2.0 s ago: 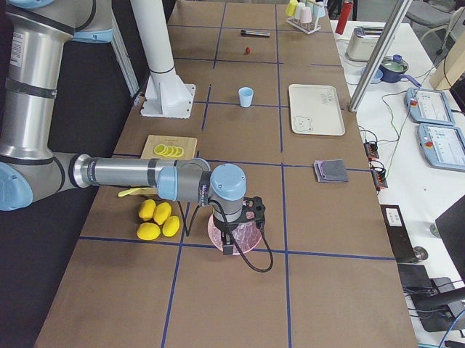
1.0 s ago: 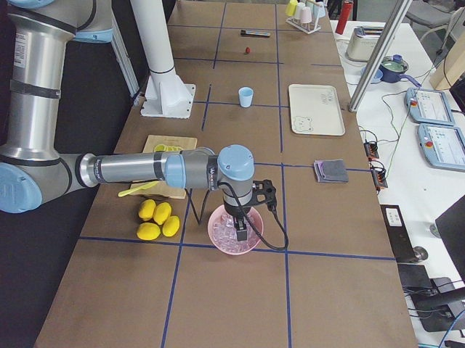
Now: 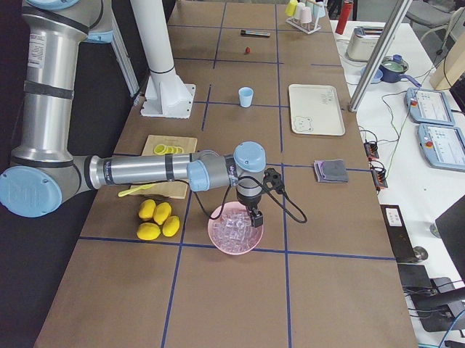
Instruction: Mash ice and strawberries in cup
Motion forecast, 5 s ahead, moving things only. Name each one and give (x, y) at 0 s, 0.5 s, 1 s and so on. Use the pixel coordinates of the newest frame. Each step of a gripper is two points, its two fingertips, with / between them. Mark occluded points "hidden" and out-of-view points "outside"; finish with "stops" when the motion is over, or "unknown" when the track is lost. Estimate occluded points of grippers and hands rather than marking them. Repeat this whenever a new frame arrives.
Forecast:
clear ice cube: (247, 229) (247, 229) (247, 229) (247, 229) (247, 229) (247, 229) (251, 218) (263, 190) (275, 162) (267, 133) (256, 104)
robot's right gripper: (244, 206)/(254, 227) (244, 211)/(254, 230) (241, 212)/(252, 229) (240, 215)/(250, 230) (238, 217)/(247, 232) (236, 220)/(244, 232) (239, 223)/(242, 228) (250, 213)/(254, 218) (269, 168)/(272, 173) (269, 114)/(270, 119) (257, 87)/(257, 90)

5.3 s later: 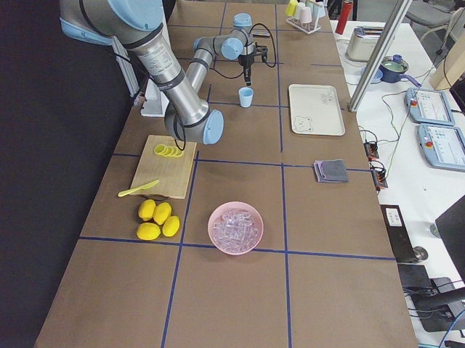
robot's right gripper: (249, 82)/(249, 86) (244, 86)/(244, 89) (244, 80)/(244, 91) (249, 89)/(251, 100) (250, 120)/(257, 134) (242, 167)/(254, 184) (231, 195)/(246, 211) (231, 211)/(247, 226) (228, 212)/(242, 224) (226, 214)/(238, 225) (223, 217)/(235, 227)

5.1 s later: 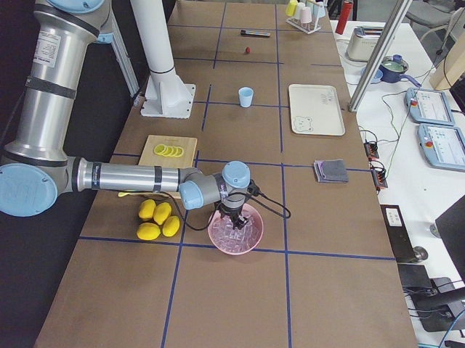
clear ice cube: (240, 225) (243, 217) (246, 209) (251, 189) (257, 155) (264, 121) hidden hidden hidden hidden hidden
robot's right gripper: (223, 218)/(235, 227) (226, 220)/(232, 225) (230, 216)/(234, 220) (248, 188)/(251, 193) (266, 147)/(267, 151) (258, 106)/(259, 110) (248, 81)/(248, 84) (248, 83)/(247, 86) (248, 85)/(248, 90) (249, 80)/(249, 90) (258, 90)/(261, 102)

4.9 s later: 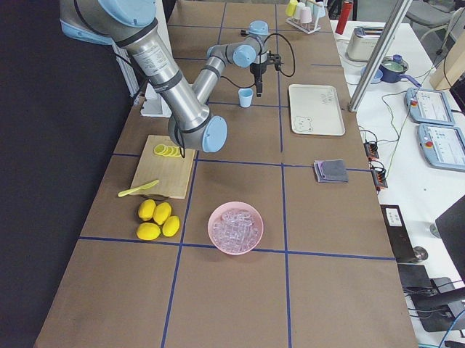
robot's right gripper: (257, 86)/(259, 98) (260, 122)/(267, 136) (252, 164)/(264, 181) (241, 194)/(253, 212) (233, 214)/(244, 231) (232, 222)/(242, 239) (231, 224)/(241, 240) (230, 225)/(239, 240) (229, 226)/(238, 241) (229, 229)/(237, 242) (230, 231)/(236, 241)

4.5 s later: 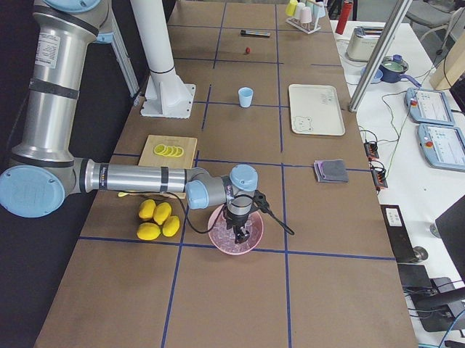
clear ice cube: (242, 239) (242, 236) (242, 234) (243, 231) (252, 186) (263, 138) (265, 100) (253, 87) (246, 89) hidden hidden
robot's right gripper: (229, 229)/(237, 242) (230, 231)/(236, 241) (231, 233)/(234, 237) (237, 222)/(240, 227) (262, 179)/(264, 184) (273, 131)/(274, 135) (263, 97)/(263, 101) (252, 85)/(252, 88) (244, 87)/(244, 90) (245, 85)/(244, 92) (255, 80)/(255, 91)

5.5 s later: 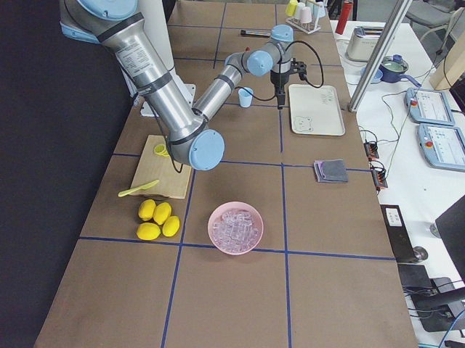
robot's left gripper: outside outside outside outside (269, 9)/(266, 14) (261, 26)/(259, 32) (254, 38)/(253, 45) (250, 44)/(248, 51) (248, 49)/(247, 53) (248, 49)/(247, 51) (248, 45)/(248, 47)
robot's right gripper: (276, 93)/(278, 106) (276, 138)/(284, 155) (255, 192)/(262, 215) (227, 225)/(228, 251) (225, 227)/(226, 253) stops

